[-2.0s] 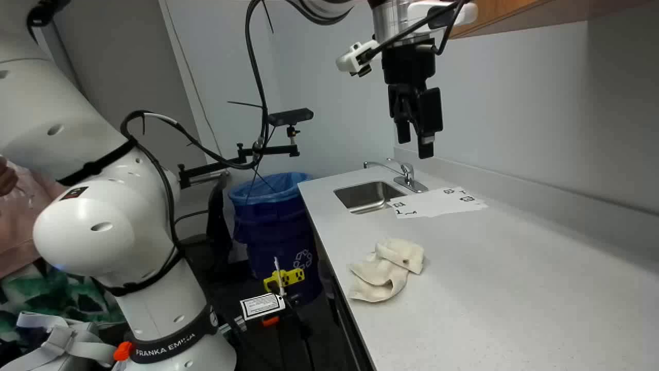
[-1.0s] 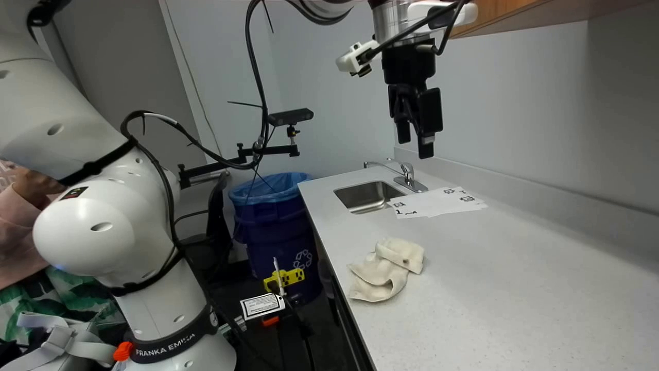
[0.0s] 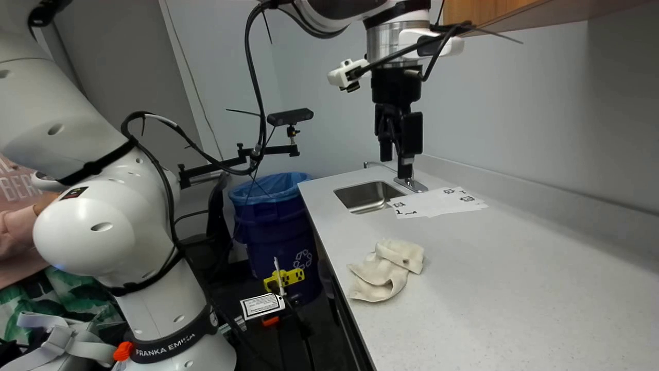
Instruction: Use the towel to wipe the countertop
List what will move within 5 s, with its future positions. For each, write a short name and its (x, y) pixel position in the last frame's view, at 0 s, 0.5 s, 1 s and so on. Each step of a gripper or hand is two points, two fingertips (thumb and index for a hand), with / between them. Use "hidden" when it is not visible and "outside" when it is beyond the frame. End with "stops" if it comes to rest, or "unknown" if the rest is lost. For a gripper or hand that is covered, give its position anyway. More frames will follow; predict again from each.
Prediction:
gripper: (406, 177)/(388, 162) (371, 233)/(356, 215) (363, 260)/(346, 241) (371, 257)/(351, 241) (375, 251)/(355, 238) (379, 251)/(358, 238) (379, 252)/(358, 239) (382, 253)/(361, 240) (383, 255)/(362, 241) (385, 252)/(366, 238) (389, 255)/(375, 236)

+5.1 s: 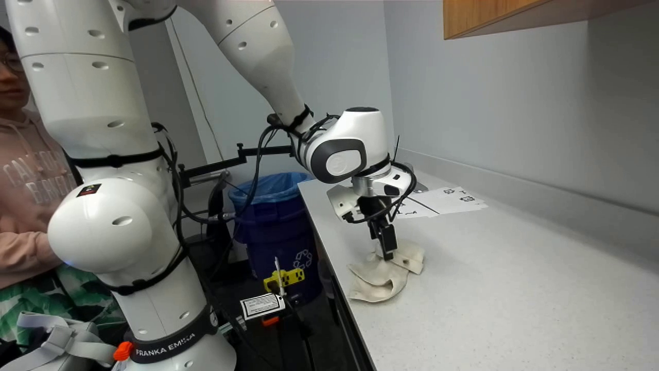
cream towel: (387, 270) (387, 270) (386, 271) (385, 271) (389, 270) (396, 251) (415, 224) (444, 217) (471, 251) (480, 273) (478, 272)
gripper: (389, 258)/(376, 239) (393, 257)/(390, 233) (391, 262)/(391, 238) (392, 261)/(392, 250) (396, 256)/(396, 255) (399, 235)/(398, 234) (402, 195)/(401, 194) (430, 190)/(429, 189) (465, 233)/(464, 232) (474, 261)/(471, 256) (451, 249)/(438, 234)

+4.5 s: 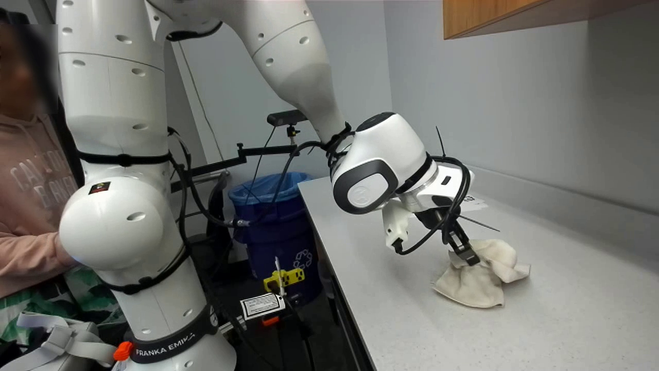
cream towel: (480, 273) (478, 272) (476, 271) (475, 270) (476, 271) (476, 271) (476, 271) (479, 274) (476, 271) (461, 255) (454, 250)
operator's hand: outside outside outside (67, 178)/(76, 186) (68, 181)/(76, 189) (74, 214)/(84, 228) outside outside outside outside outside
gripper: (474, 261)/(472, 257) (452, 250)/(439, 235) (452, 248)/(438, 232) (455, 251)/(438, 232) (477, 266)/(455, 245) (472, 255)/(450, 236) (476, 263)/(458, 242) (491, 278)/(475, 257) (492, 278)/(486, 269) (469, 258)/(468, 255) (459, 251)/(458, 249)

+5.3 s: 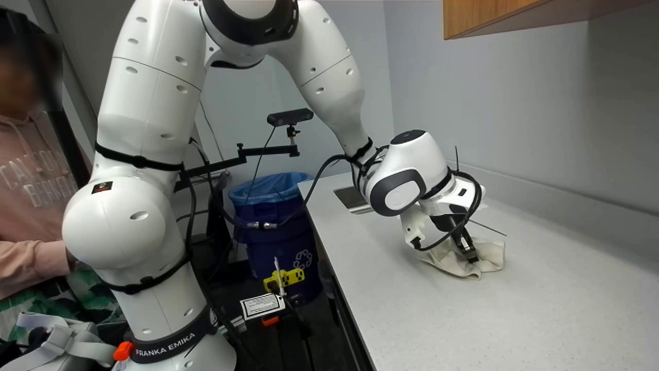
cream towel: (462, 256) (460, 255) (457, 253) (453, 252) (436, 242) (465, 262) (499, 292) (480, 288) (469, 283) (478, 280) (486, 276)
operator's hand: outside outside outside outside outside (71, 239)/(83, 251) (57, 245)/(75, 256) outside outside outside outside
gripper: (473, 260)/(471, 257) (506, 288)/(504, 285) (505, 289)/(504, 286) (460, 254)/(459, 251) (442, 243)/(440, 241) (477, 265)/(475, 262) (516, 301)/(515, 297) (506, 306)/(505, 302) (467, 279)/(466, 276) (455, 252)/(454, 249) (483, 260)/(481, 257)

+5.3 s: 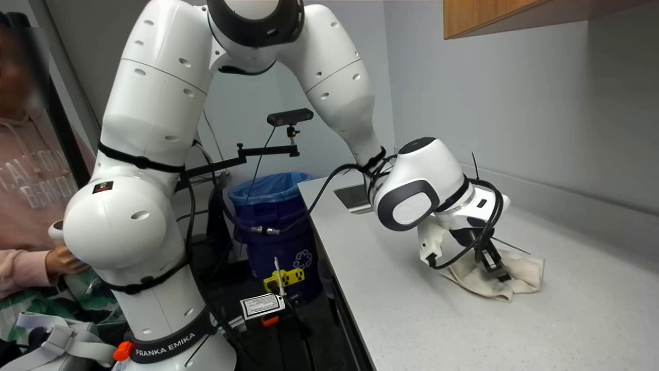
cream towel: (492, 273) (467, 259) (443, 244) (435, 240) (462, 258) (488, 285) (491, 293) (460, 271) (428, 248) (416, 250) (420, 250)
operator's hand: (66, 245)/(82, 258) outside outside outside (70, 241)/(82, 254) outside outside outside (64, 192)/(75, 194) (57, 183)/(74, 186) (56, 167)/(71, 173)
gripper: (505, 279)/(503, 275) (507, 285)/(505, 282) (452, 246)/(451, 244) (438, 238)/(437, 236) (480, 263)/(478, 260) (513, 302)/(512, 298) (507, 302)/(506, 298) (461, 259)/(459, 256) (430, 243)/(428, 241) (424, 253)/(423, 250) (426, 250)/(424, 247)

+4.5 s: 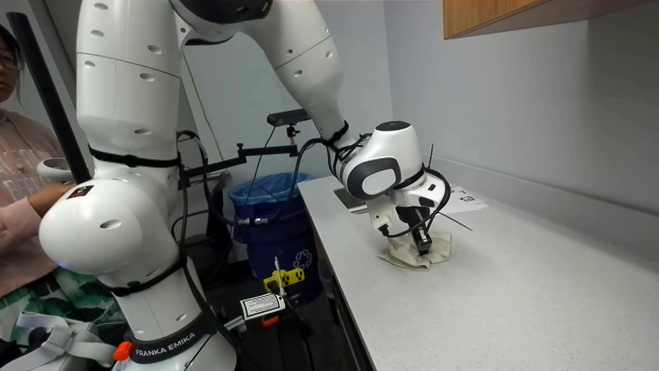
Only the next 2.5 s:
operator's hand: (57, 182)/(74, 185) (56, 166)/(71, 172) (55, 163)/(70, 169) (39, 147)/(61, 150) (22, 135)/(42, 146) (10, 128)/(29, 144)
gripper: (424, 253)/(423, 251) (426, 249)/(425, 247) (429, 243)/(422, 232) (427, 237)/(412, 218) (426, 230)/(409, 214) (420, 214)/(403, 200)

